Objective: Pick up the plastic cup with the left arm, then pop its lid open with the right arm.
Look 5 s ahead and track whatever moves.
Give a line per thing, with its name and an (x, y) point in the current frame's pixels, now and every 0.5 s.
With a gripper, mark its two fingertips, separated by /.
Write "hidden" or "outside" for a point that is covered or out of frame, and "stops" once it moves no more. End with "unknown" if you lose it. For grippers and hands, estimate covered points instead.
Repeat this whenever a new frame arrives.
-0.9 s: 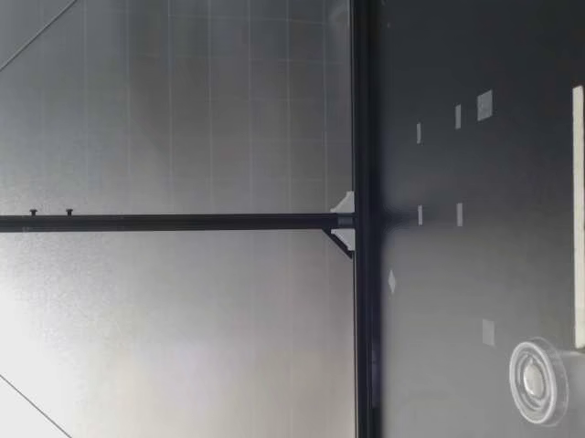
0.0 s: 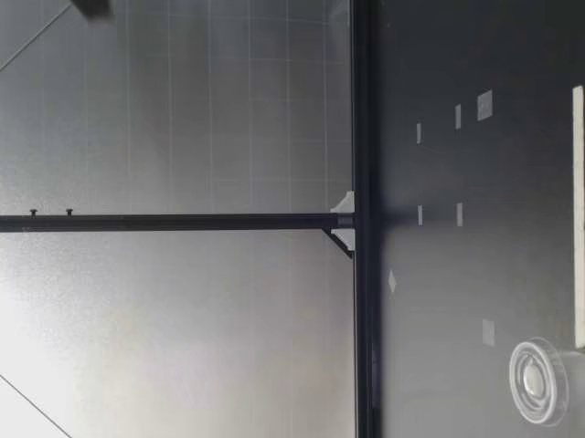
clear plastic cup: (554, 381) (554, 381) (554, 381) (554, 381) (553, 380) (552, 376) (507, 368) (433, 357) (366, 354) (302, 356) (249, 360)
clear plastic lid: (537, 381) (537, 381) (537, 381) (537, 381) (538, 375) (542, 357) (498, 346) (423, 338) (352, 339) (283, 345) (225, 353)
left gripper: outside (371, 230)/(366, 224) (467, 318)/(461, 314) (491, 344)/(484, 337) (513, 354)/(504, 347) (531, 342)/(521, 336) (495, 306)/(484, 303) (422, 253)/(412, 255) (341, 251)/(354, 255) (255, 282)/(307, 287) (172, 308)/(259, 314)
right gripper: outside outside outside outside (569, 421)/(533, 409) (574, 402)/(530, 394) (535, 386)/(493, 379) (466, 371)/(435, 364) (399, 364)/(375, 357) (333, 363)/(313, 353) (279, 362)/(262, 351)

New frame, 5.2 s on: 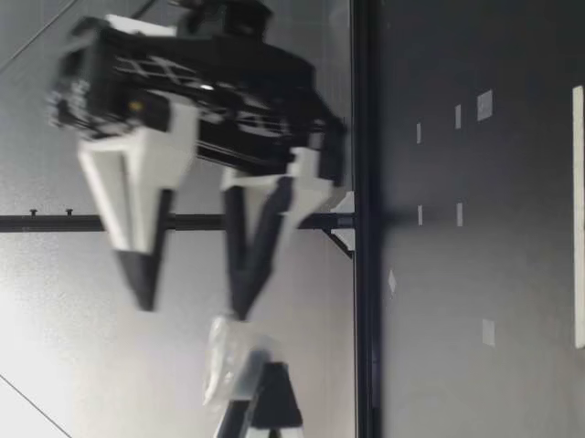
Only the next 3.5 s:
left gripper: (146, 309)/(239, 318) (48, 252)/(116, 266) (185, 255)/(189, 262) (189, 254)/(193, 261) (190, 254)/(194, 261) stops

